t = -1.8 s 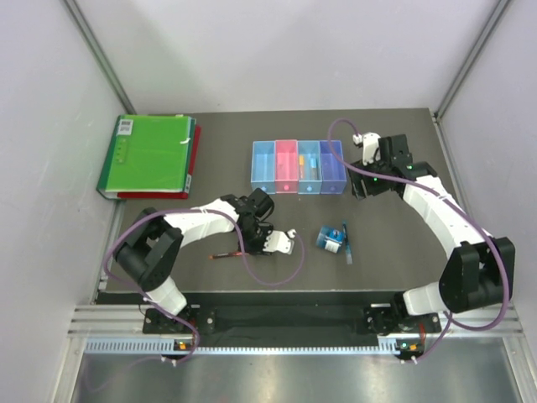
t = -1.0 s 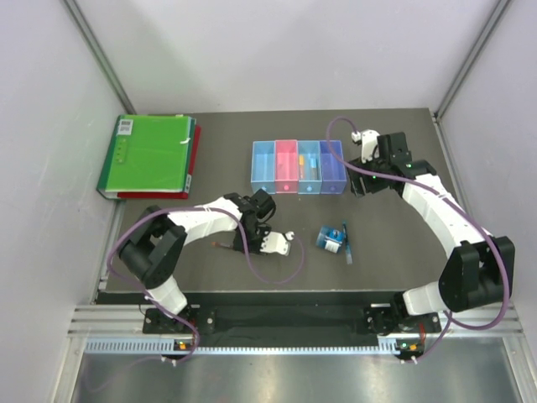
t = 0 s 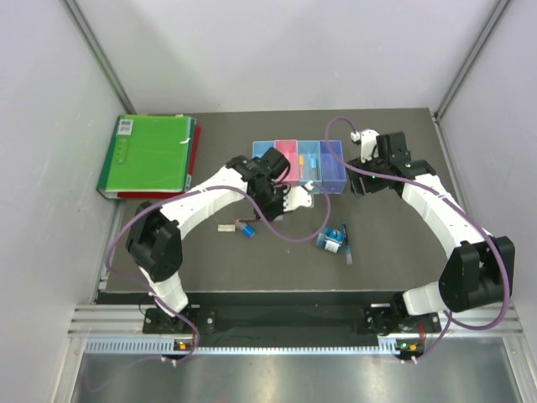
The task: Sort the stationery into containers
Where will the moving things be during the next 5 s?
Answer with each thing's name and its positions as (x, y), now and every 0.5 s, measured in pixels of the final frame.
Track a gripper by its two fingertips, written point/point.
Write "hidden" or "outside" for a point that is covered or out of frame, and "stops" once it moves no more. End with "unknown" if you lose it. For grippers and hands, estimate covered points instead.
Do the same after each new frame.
red pen: (253, 220) (261, 180) (261, 159) (260, 165) stops
blue pen: (347, 243) (347, 243) (347, 243) (347, 243) (347, 243) (347, 243) (347, 243) (346, 243) (346, 244) (350, 241) (358, 205)
robot's left gripper: (271, 219)/(271, 220) (276, 166)/(276, 167) (265, 142)/(266, 142) (260, 152)/(262, 152) (254, 151)/(272, 153) (250, 131)/(272, 138) (240, 114)/(263, 127) (237, 112)/(261, 128) (235, 112)/(260, 127) (235, 111)/(261, 126) (247, 124)/(272, 141)
robot's right gripper: (353, 189)/(372, 181) (359, 187)/(379, 179) (365, 175)/(387, 167) (359, 177)/(381, 171) (353, 205)/(373, 200) (347, 219)/(366, 215) (340, 228)/(357, 226) (339, 223)/(345, 222) (338, 222)/(339, 221) (346, 222)/(347, 222) (350, 188)/(351, 187)

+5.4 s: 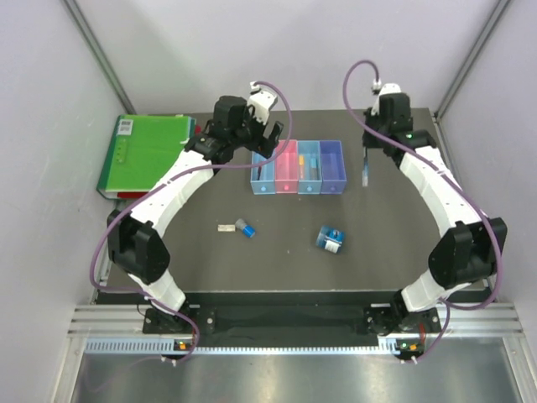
blue pen: (365, 165) (386, 121) (379, 121) (373, 122) (369, 130) (367, 132) (362, 131) (360, 133) (356, 147) (350, 148) (349, 148)
robot's left gripper: (253, 127)/(278, 143) (279, 133)/(301, 143) (325, 138)/(341, 145) (351, 140)/(363, 155) (351, 144)/(363, 160) (356, 144)/(368, 159) (363, 146)/(371, 156) (364, 151)/(365, 152) (360, 147)/(362, 149) (332, 139)/(334, 141) (303, 135)/(305, 138)
robot's right gripper: (367, 137)/(368, 137) (393, 86)/(395, 87) (391, 88)/(393, 88) (378, 89)/(380, 90) (371, 101)/(373, 101) (371, 99)/(373, 99) (363, 102)/(365, 102) (363, 100)/(364, 100) (351, 103)/(368, 104) (364, 102)/(381, 102) (360, 126)/(371, 122)

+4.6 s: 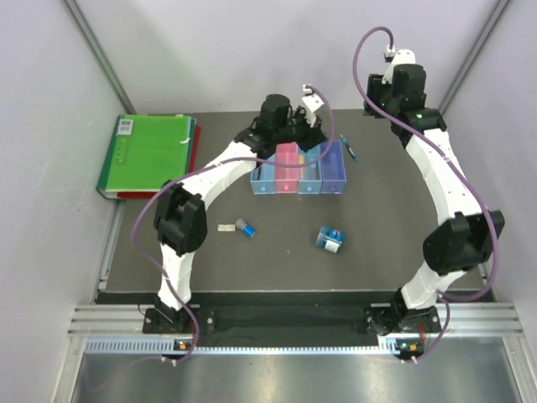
blue pen: (349, 148) (349, 148) (349, 149) (349, 149) (349, 148) (348, 148) hidden hidden hidden (406, 85) (387, 98)
robot's left gripper: (327, 136)/(328, 139) (299, 136)/(301, 139) (282, 143)/(283, 145) (277, 132)/(278, 135) (271, 131)/(273, 134) (268, 128)/(270, 131) (265, 130)/(266, 133) (262, 120)/(263, 123) (279, 115)/(280, 118) (295, 87)/(296, 91) (308, 96)/(309, 99)
robot's right gripper: (366, 103)/(383, 103) (358, 126)/(370, 122) (348, 156)/(358, 151) (352, 155)/(361, 150) (351, 160)/(359, 156) (354, 158)/(355, 157) (367, 149)/(368, 149) (397, 118)/(398, 118) (416, 95)/(417, 95) (423, 98)/(424, 97) (409, 102)/(409, 101)

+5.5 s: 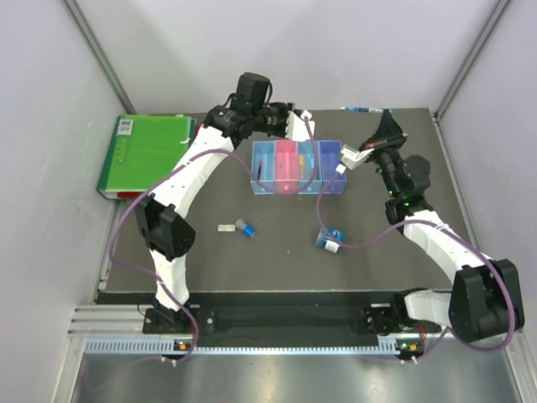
blue pen: (366, 109) (348, 121) (331, 133) (328, 135) (326, 136) (323, 139) (320, 142) stops
robot's left gripper: (300, 120)/(300, 123) (300, 141)/(299, 144) (293, 151)/(292, 154) (290, 143)/(289, 146) (291, 137)/(290, 140) (292, 136)/(291, 139) (293, 136)/(292, 139) (291, 142)/(290, 145) stops
robot's right gripper: (384, 111)/(385, 111) (345, 132)/(345, 131) (344, 133)/(344, 132) (343, 132)/(343, 132) (339, 135)/(339, 135) (338, 137)/(338, 136) (334, 141)/(334, 140) stops

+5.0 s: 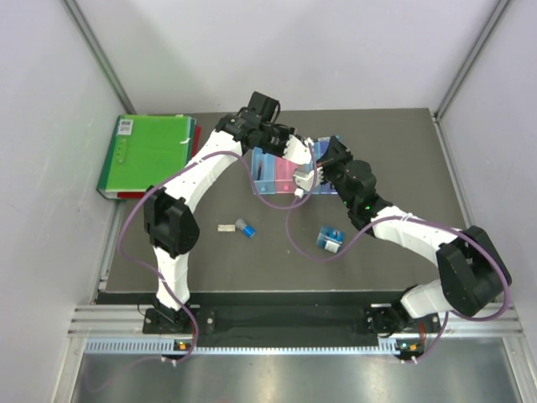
blue pen: (318, 139) (318, 139) (320, 139) (321, 139) (314, 138) (307, 137) (308, 137) (309, 137) (309, 136) (310, 135) (318, 135)
robot's left gripper: (291, 144)/(290, 147) (291, 142)/(290, 145) (291, 140)/(290, 143) (288, 141)/(287, 144) (284, 139)/(284, 142) (280, 140)/(279, 143) (280, 139)/(280, 142) (282, 135)/(282, 138) stops
robot's right gripper: (333, 138)/(333, 137) (332, 138)/(332, 137) (330, 137)/(330, 137) (327, 138)/(327, 137) (323, 137)/(323, 136) (318, 136)/(318, 135) (318, 135)/(318, 134) (319, 135)/(319, 134) (319, 134)/(319, 134) (318, 131)/(318, 131) (310, 128)/(310, 128)

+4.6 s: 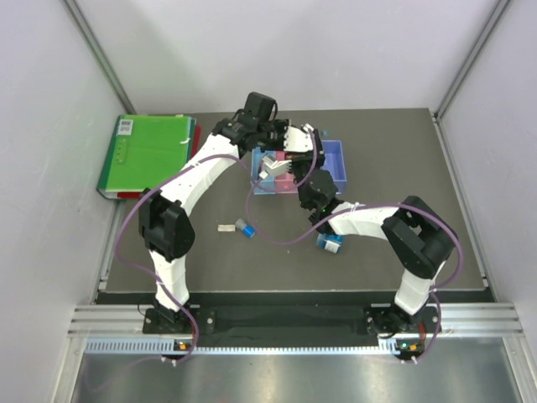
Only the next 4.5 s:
blue pen: (310, 135) (319, 135) (325, 138) (316, 135) (311, 128) stops
robot's left gripper: (284, 138)/(284, 141) (287, 133)/(287, 136) (291, 123)/(291, 126) (285, 122)/(285, 125) (274, 120)/(275, 122) (266, 112)/(281, 135) (257, 115)/(272, 139) (255, 107)/(269, 132) (229, 111)/(251, 129) (207, 116)/(234, 131)
robot's right gripper: (315, 130)/(315, 129) (310, 130)/(311, 125) (309, 139)/(313, 121) (361, 132)/(380, 113) (376, 134)/(402, 112) (377, 111)/(406, 97) (355, 120)/(379, 104) (342, 127)/(362, 111) (348, 120)/(375, 109) (367, 93)/(401, 83)

